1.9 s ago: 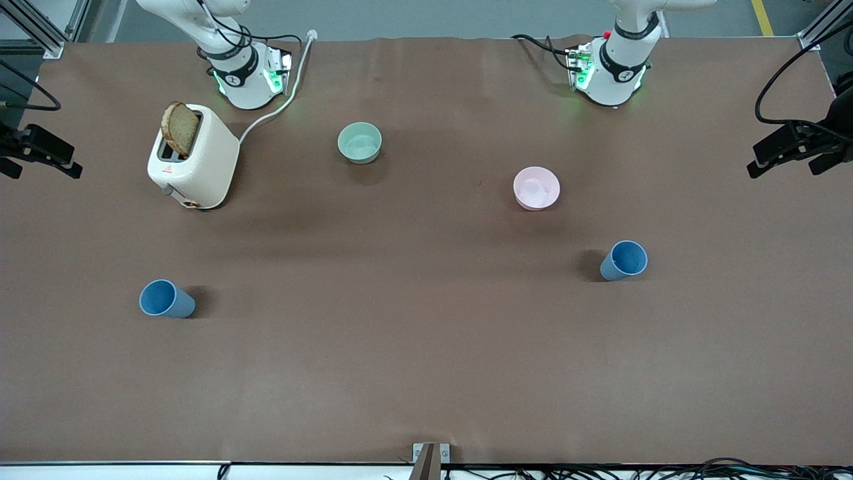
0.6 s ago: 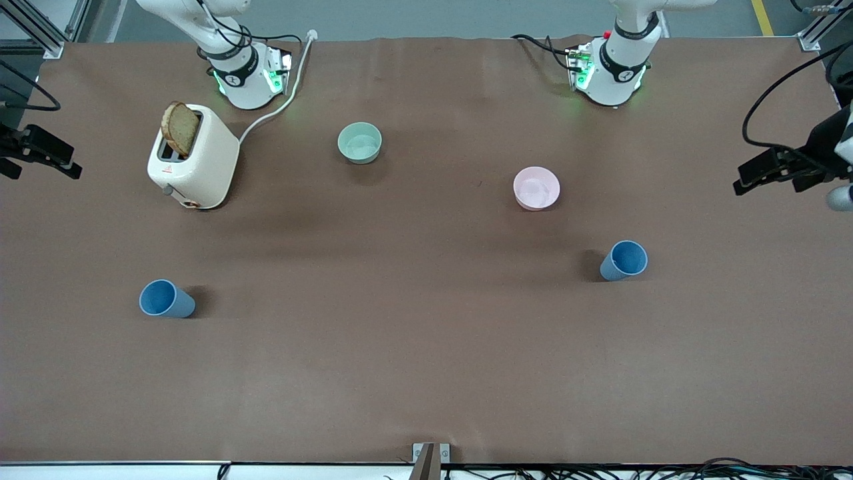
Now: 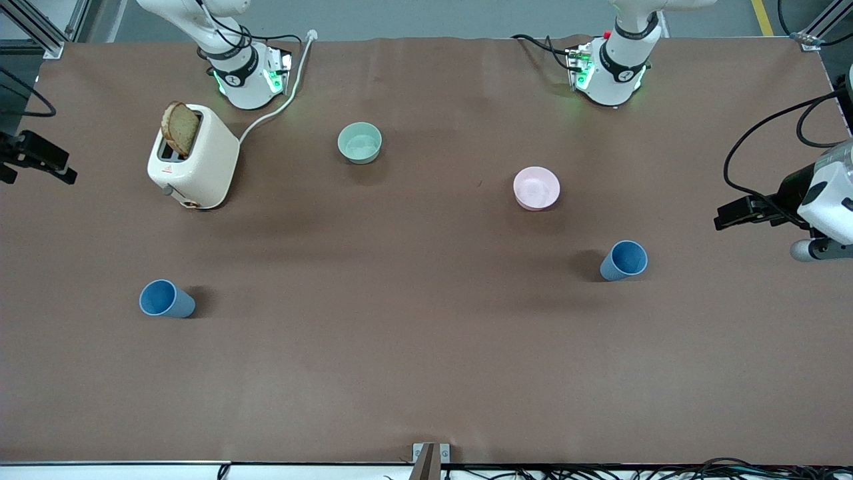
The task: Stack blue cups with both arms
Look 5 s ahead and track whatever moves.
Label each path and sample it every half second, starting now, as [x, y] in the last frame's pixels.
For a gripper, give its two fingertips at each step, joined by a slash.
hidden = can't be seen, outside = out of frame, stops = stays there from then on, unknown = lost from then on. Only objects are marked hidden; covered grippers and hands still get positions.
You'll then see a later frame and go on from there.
blue cup: [167, 299] [167, 299] [167, 299] [167, 299] [167, 299] [155, 301] [117, 258] [87, 220] [70, 192] [77, 189] [85, 186]
blue cup: [624, 260] [624, 260] [624, 260] [624, 260] [624, 260] [623, 261] [599, 271] [584, 277] hidden hidden hidden
robot's left gripper: [719, 225]/[769, 221] [700, 245]/[747, 241] [663, 261]/[704, 257] [637, 260]/[674, 257] [629, 260]/[661, 258] [641, 261]/[647, 260] [639, 270]/[641, 270] [553, 267]/[555, 267] [467, 247]/[469, 248] [439, 234]/[440, 235] [435, 237]/[438, 238]
robot's right gripper: [16, 179]/[72, 180] [31, 240]/[78, 242] [73, 288]/[113, 288] [114, 301]/[144, 302] [141, 299]/[153, 300] [136, 301]/[138, 301] [86, 281]/[88, 281] [61, 201]/[64, 200] [43, 190]/[46, 190] [57, 184]/[60, 184] [60, 184]/[63, 184]

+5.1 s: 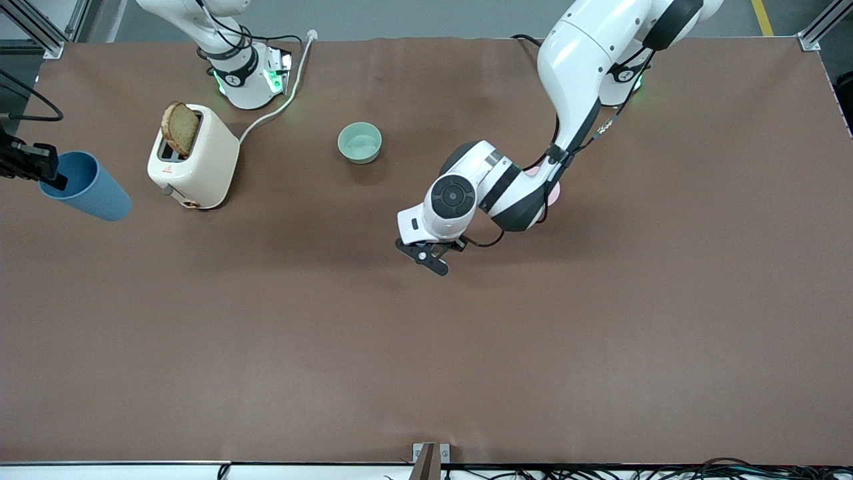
blue cup: [85, 185] [99, 185] [183, 202] [308, 205] [387, 205] [403, 211] [419, 217] [422, 223] stops
robot's left gripper: [434, 236]/[438, 239] [425, 223]/[453, 240] [546, 271]/[592, 282] [651, 277]/[701, 278] [759, 261]/[813, 252] [747, 205]/[804, 202] [745, 208]/[801, 204] [742, 210]/[795, 206] [745, 205]/[800, 201] stops
robot's right gripper: [60, 184]/[63, 184] [65, 184]/[68, 184] [152, 201]/[155, 201] [285, 202]/[288, 202] [383, 204]/[385, 204] [396, 209]/[398, 209] [404, 218]/[406, 218] [401, 217]/[409, 217] [366, 221]/[403, 221] [202, 214]/[244, 226] [83, 206]/[130, 216]

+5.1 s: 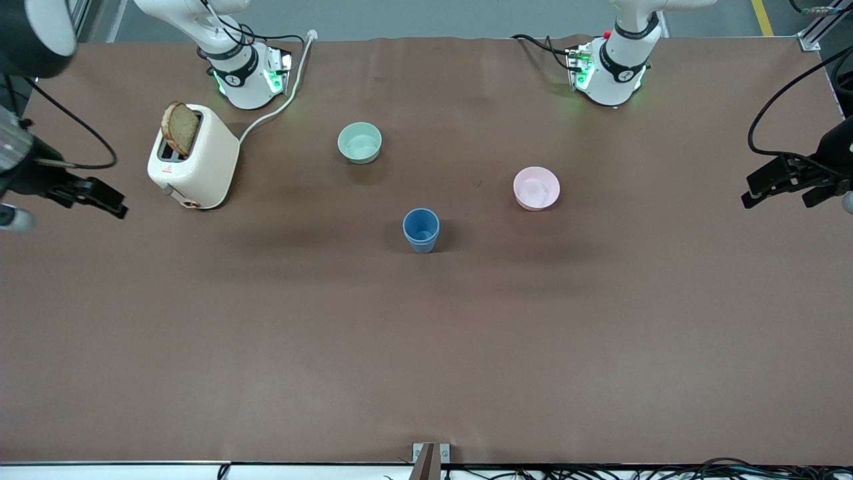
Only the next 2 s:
robot's left gripper: [746, 204]/[803, 203] [745, 203]/[801, 202] [744, 183]/[801, 183] stops
robot's right gripper: [73, 203]/[120, 213] outside/[49, 165] outside/[40, 162] outside/[45, 162] outside/[47, 162]

